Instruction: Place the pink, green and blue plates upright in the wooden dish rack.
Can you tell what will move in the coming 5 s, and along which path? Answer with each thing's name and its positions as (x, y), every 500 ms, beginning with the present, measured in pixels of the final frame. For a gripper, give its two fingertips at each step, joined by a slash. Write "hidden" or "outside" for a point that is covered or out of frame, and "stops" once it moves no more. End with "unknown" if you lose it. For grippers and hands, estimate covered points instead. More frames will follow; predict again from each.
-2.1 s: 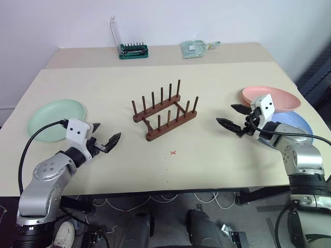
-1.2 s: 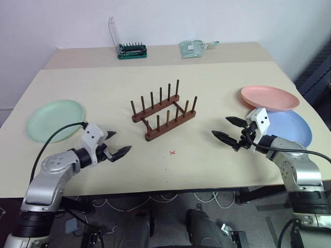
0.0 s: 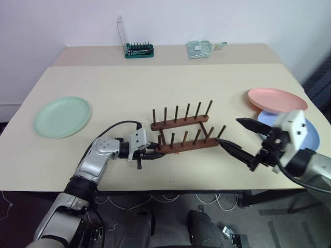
wooden dish rack: (185, 131) (186, 126) (186, 123) (186, 120) (183, 113) (182, 113) (181, 113) (182, 112) (183, 112) (183, 110) (183, 108)
pink plate: (278, 101) (278, 101) (277, 101) (275, 101) (269, 103) (269, 103) (268, 101) (269, 101) stops
green plate: (63, 117) (62, 117) (62, 118) (61, 119) (60, 121) stops
blue plate: (289, 131) (289, 131) (288, 131) (286, 131) (280, 132) (280, 132) (279, 130) (281, 131) stops
left gripper: (161, 146)/(165, 154) (162, 143)/(166, 150) (162, 144)/(165, 147) (161, 143)/(164, 144) (159, 136)/(161, 137) (157, 134)/(159, 135) (149, 138)/(151, 139) (148, 142)/(150, 143) (162, 153)/(164, 155) (168, 136)/(170, 137) (154, 133)/(156, 134)
right gripper: (236, 119)/(216, 138) (225, 122)/(211, 136) (220, 129)/(212, 136) (215, 132)/(213, 133) (212, 119)/(209, 120) (213, 121)/(212, 122) (210, 126)/(208, 127) (208, 133)/(206, 134) (213, 134)/(212, 136) (213, 136)/(212, 137) (229, 124)/(225, 129)

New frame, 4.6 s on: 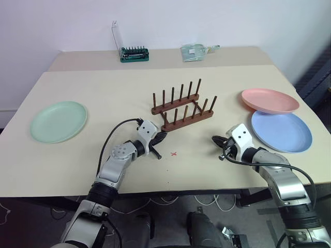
pink plate: (270, 101) (271, 100) (271, 100) (271, 99) (274, 93) (255, 67) (216, 45) (212, 63) (212, 74) (214, 81) (209, 81)
left gripper: (165, 132)/(168, 133) (152, 133)/(153, 134) (138, 135)/(139, 136) (142, 137)/(144, 138) (162, 140)/(164, 142) (162, 141)/(164, 143) (158, 140)/(160, 142) (157, 141)/(159, 142) (156, 141)/(158, 142) (155, 141)/(156, 143) (99, 120)/(112, 122)
right gripper: (213, 136)/(212, 137) (233, 121)/(229, 127) (254, 105)/(246, 116) (268, 99)/(261, 109) (270, 102)/(268, 106) (250, 82)/(247, 84) (219, 61)/(216, 63) (216, 69)/(213, 71) (228, 72)/(222, 75) (260, 65)/(247, 74) (250, 102)/(235, 120)

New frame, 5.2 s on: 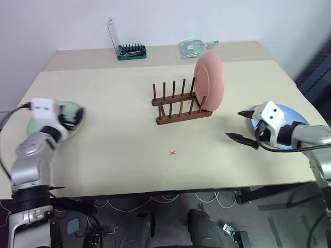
green plate: (55, 123) (57, 121) (65, 121) (129, 50) (158, 53) (157, 55) (162, 42) (167, 39) (179, 59) (184, 74) (186, 85)
left gripper: (63, 105)/(83, 108) (41, 131)/(45, 135) (37, 129)/(40, 130) (95, 43)/(98, 42) (122, 44)/(126, 43) (110, 41)/(122, 38) (80, 71)/(100, 70) (103, 115)/(120, 122) (131, 131)/(145, 143) (139, 135)/(153, 148) (142, 135)/(155, 148)
right gripper: (237, 113)/(226, 133) (224, 115)/(216, 136) (228, 118)/(218, 139) (189, 74)/(182, 105) (167, 70)/(165, 99) (163, 83)/(164, 95) (163, 73)/(160, 78) (170, 59)/(162, 63) (180, 63)/(176, 64) (182, 66)/(178, 67) (183, 66)/(179, 67)

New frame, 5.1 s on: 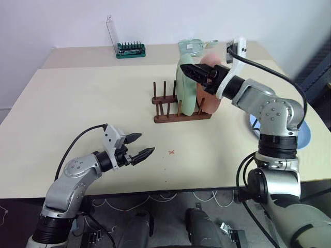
green plate: (186, 85) (187, 85) (187, 85) (187, 85) (188, 84) (187, 84) (188, 84) (195, 84) (196, 84) stops
blue plate: (280, 127) (281, 127) (281, 127) (256, 70) (232, 13) (183, 40) (161, 70) (163, 86) stops
left gripper: (142, 134)/(155, 148) (138, 129)/(152, 143) (138, 127)/(149, 142) (139, 127)/(150, 142) (139, 128)/(152, 142) (138, 129)/(150, 143) (136, 130)/(149, 143) (136, 130)/(149, 143) (136, 130)/(149, 143) (138, 131)/(150, 145) (143, 132)/(155, 147)
right gripper: (185, 64)/(180, 66) (240, 49)/(223, 66) (260, 132)/(248, 144) (243, 74)/(232, 82) (226, 16)/(217, 21) (182, 38)/(177, 39) (161, 62)/(157, 63) (164, 72)/(160, 73) (171, 63)/(168, 64) (222, 63)/(219, 66) (214, 95)/(212, 97)

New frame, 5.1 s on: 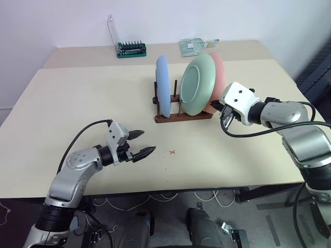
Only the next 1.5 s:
green plate: (198, 84) (192, 84) (186, 85) (185, 85)
left gripper: (144, 132)/(156, 147) (143, 134)/(155, 149) (135, 133)/(148, 147) (124, 132)/(137, 144)
right gripper: (212, 102)/(210, 103) (203, 97)/(201, 98) (214, 108)/(212, 110) (238, 128)/(236, 130)

